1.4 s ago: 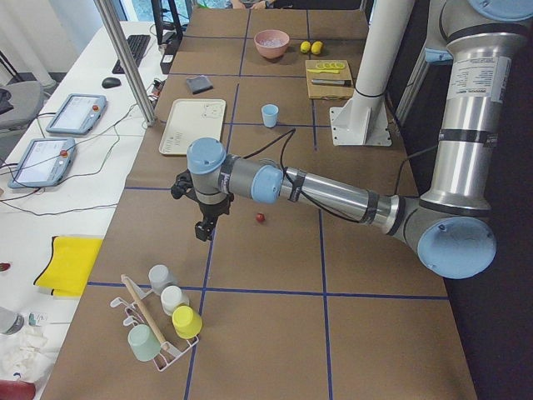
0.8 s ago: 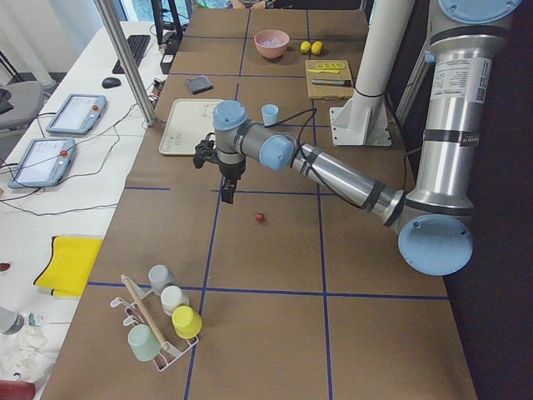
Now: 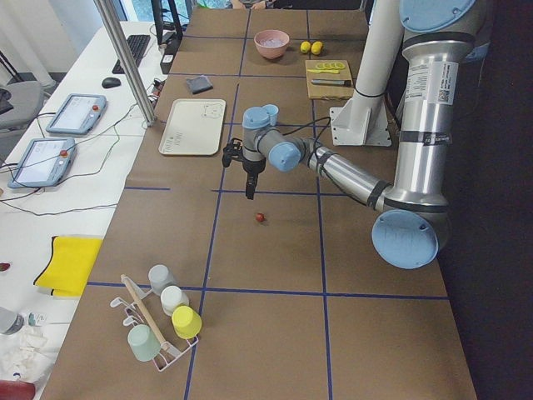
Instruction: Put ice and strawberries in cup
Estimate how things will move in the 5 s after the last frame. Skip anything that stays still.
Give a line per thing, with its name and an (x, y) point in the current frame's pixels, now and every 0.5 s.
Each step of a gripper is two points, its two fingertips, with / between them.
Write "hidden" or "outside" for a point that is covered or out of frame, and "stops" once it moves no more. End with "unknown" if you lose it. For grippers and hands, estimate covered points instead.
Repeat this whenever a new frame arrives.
robot's left gripper: (250, 199)/(255, 181) (250, 215)/(254, 196) (253, 221)/(257, 203) (256, 225)/(260, 206) (259, 224)/(262, 208) (260, 219)/(261, 212) (265, 203)/(266, 197) (277, 170)/(279, 164) (276, 135)/(277, 130) (275, 118)/(275, 113) (266, 110)/(266, 105)

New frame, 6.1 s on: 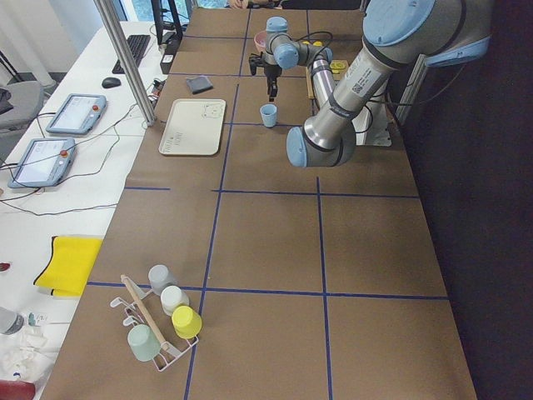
robot's left gripper: (271, 101)/(270, 96) (272, 103)/(270, 90) (274, 118)/(275, 105) (262, 141)/(270, 127) (243, 169)/(255, 152) (231, 215)/(243, 193) (242, 270)/(248, 241) (255, 297)/(260, 267) stops

